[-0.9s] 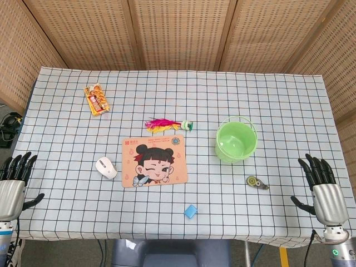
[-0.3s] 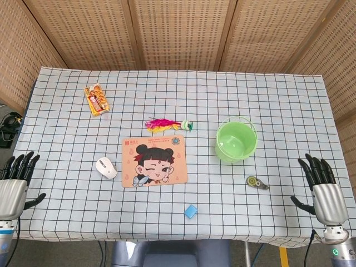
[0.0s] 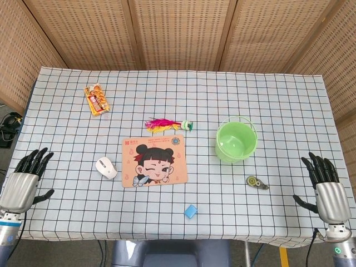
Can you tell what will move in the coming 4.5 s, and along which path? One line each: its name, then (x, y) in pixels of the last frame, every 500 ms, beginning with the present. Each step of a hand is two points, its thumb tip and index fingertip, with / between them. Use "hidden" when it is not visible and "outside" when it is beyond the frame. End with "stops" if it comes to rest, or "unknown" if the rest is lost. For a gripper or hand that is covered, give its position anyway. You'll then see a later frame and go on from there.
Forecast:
white computer mouse: (106, 168) (106, 168) (106, 168) (107, 168) (109, 165) (119, 163) hidden hidden hidden hidden
left robot hand: (53, 191)/(53, 154) (75, 181)/(87, 151) (97, 177)/(113, 152) (101, 178)/(116, 155) (106, 175)/(119, 157) (116, 171)/(130, 156) (135, 170)/(149, 159) (148, 169)/(161, 163) (149, 174)/(164, 167) (150, 172)/(164, 166)
right robot hand: (294, 196)/(302, 158) (296, 195)/(306, 156) (302, 191)/(314, 154) (306, 190)/(320, 153) (308, 190)/(324, 152) (311, 189)/(328, 151) (317, 187)/(337, 149) (322, 185)/(343, 148) stops

